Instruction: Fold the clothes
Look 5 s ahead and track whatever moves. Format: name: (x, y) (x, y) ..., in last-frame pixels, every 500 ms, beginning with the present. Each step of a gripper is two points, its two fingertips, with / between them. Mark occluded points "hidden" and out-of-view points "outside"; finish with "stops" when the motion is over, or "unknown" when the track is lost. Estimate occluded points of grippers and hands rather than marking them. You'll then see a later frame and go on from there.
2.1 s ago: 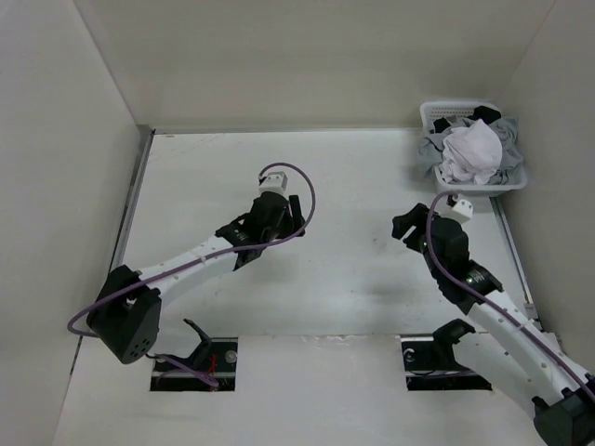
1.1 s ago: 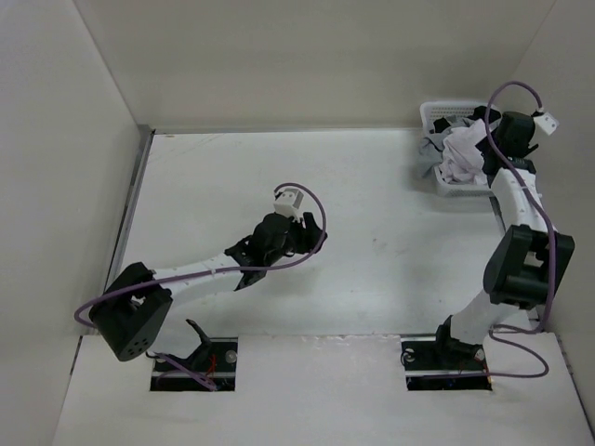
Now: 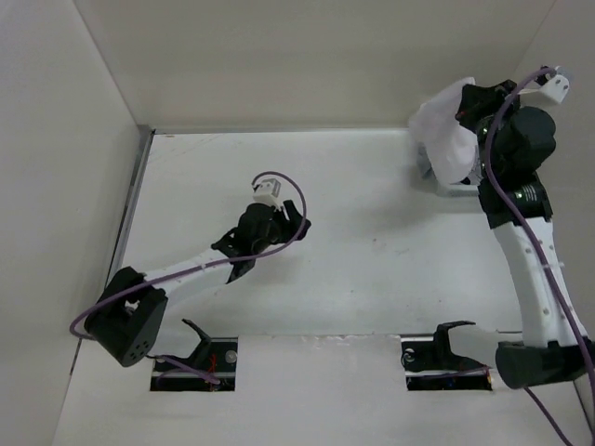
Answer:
white tank top: (447, 132) (345, 220) (326, 260) (324, 254) (321, 246) (321, 245) (321, 246) (319, 246) (314, 244) (294, 251) (291, 256)
robot's left gripper: (293, 222)/(308, 221) (230, 214)/(244, 206) (275, 258)/(292, 257) (292, 228)/(295, 228) (282, 184)/(287, 182) (300, 261)/(307, 262) (307, 266)/(320, 270) (313, 266)/(317, 267) (268, 237)/(271, 237) (230, 235)/(233, 234) (221, 209)/(223, 208)
robot's right gripper: (469, 84)/(469, 84) (337, 228)/(345, 227) (354, 263)/(362, 265) (345, 271)/(345, 271) (352, 237)/(356, 238) (355, 245)/(365, 248) (354, 249)/(365, 252) (356, 251)/(369, 254) (354, 252)/(371, 257) (323, 266)/(329, 266) (332, 242)/(334, 242)

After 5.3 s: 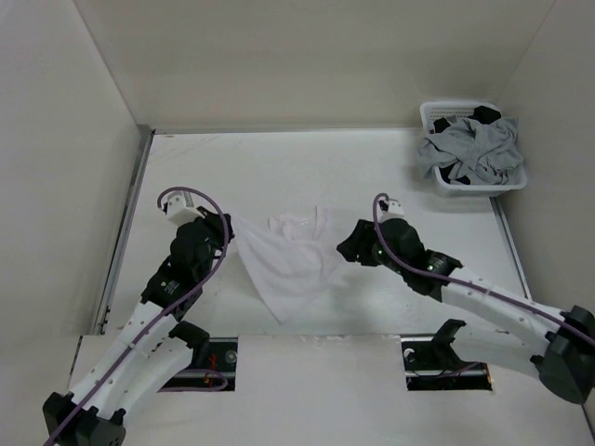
white tank top: (289, 258) (289, 256) (294, 246) (297, 242) (297, 242) (297, 240) (301, 216) (309, 179) (297, 193) (295, 125) (294, 177)
robot's left gripper: (224, 215)/(227, 214) (225, 221)/(227, 220) (233, 237)/(235, 235) (241, 240)/(243, 239) (242, 239)/(244, 238) (242, 238)/(244, 236) (225, 180)/(227, 179) (141, 102)/(143, 100) (195, 96)/(198, 94) (185, 36)/(187, 34) (216, 158)/(219, 156)
robot's right gripper: (337, 247)/(351, 249) (320, 284)/(327, 284) (339, 225)/(344, 227) (331, 274)/(341, 274) (330, 281)/(338, 282) (333, 284)/(333, 284) (378, 209)/(378, 209) (458, 106)/(458, 106) (391, 80)/(391, 80) (397, 17)/(397, 17) (379, 163)/(379, 163)

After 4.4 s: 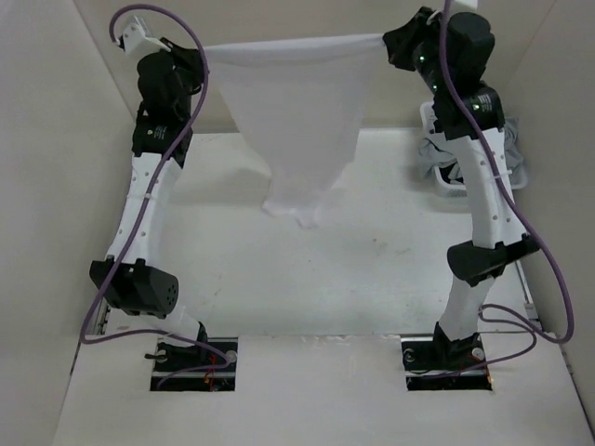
white tank top: (296, 116) (295, 168) (292, 207) (287, 210) (282, 214) (281, 215) (281, 215) (281, 215) (282, 219) (287, 240) (293, 270)
robot's left gripper: (194, 53)/(197, 51) (201, 110)/(204, 108) (206, 233)/(208, 231) (211, 213)/(214, 211) (224, 169)/(231, 163) (209, 243)/(218, 234) (213, 248)/(220, 239) (213, 245)/(215, 243) (213, 242)/(215, 240) (191, 209)/(192, 208) (196, 225)/(198, 223)
robot's right gripper: (386, 34)/(386, 34) (389, 113)/(389, 113) (349, 285)/(349, 285) (354, 234)/(354, 234) (344, 179)/(352, 182) (329, 249)/(331, 249) (326, 264)/(336, 265) (325, 258)/(332, 260) (332, 256)/(332, 256) (351, 262)/(351, 262) (364, 258)/(364, 258)

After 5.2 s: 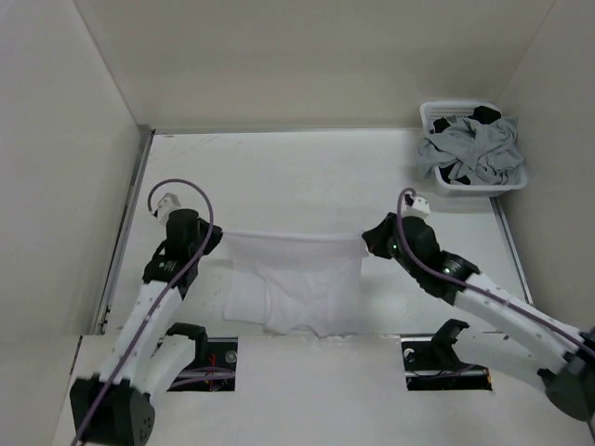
white tank top: (295, 281) (297, 223) (294, 229) (296, 241) (298, 244) (303, 248) (308, 248) stops
robot's left gripper: (216, 229)/(218, 227) (235, 179)/(236, 178) (228, 217)/(230, 215) (222, 259)/(226, 254) (246, 239)/(252, 234) (251, 239)/(258, 235) (255, 241)/(261, 237) (247, 240)/(253, 236) (290, 243)/(297, 240) (288, 257)/(295, 255) (289, 244)/(297, 242)
robot's right gripper: (364, 234)/(364, 234) (355, 185)/(355, 185) (353, 228)/(353, 228) (349, 268)/(355, 270) (351, 251)/(361, 256) (361, 250)/(361, 250) (341, 225)/(341, 225) (279, 241)/(291, 240) (320, 232)/(320, 232) (325, 227)/(325, 227) (331, 226)/(332, 227)

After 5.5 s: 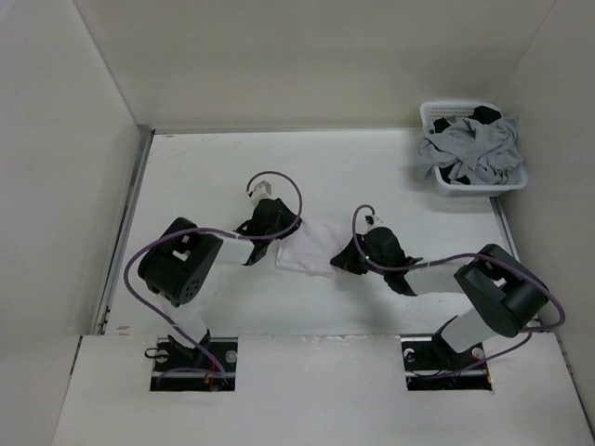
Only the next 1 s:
robot's left gripper: (295, 221)/(300, 218) (283, 208)/(291, 203) (248, 236)/(265, 229)
robot's right gripper: (331, 261)/(331, 261) (325, 258)/(332, 261) (367, 211)/(380, 215)

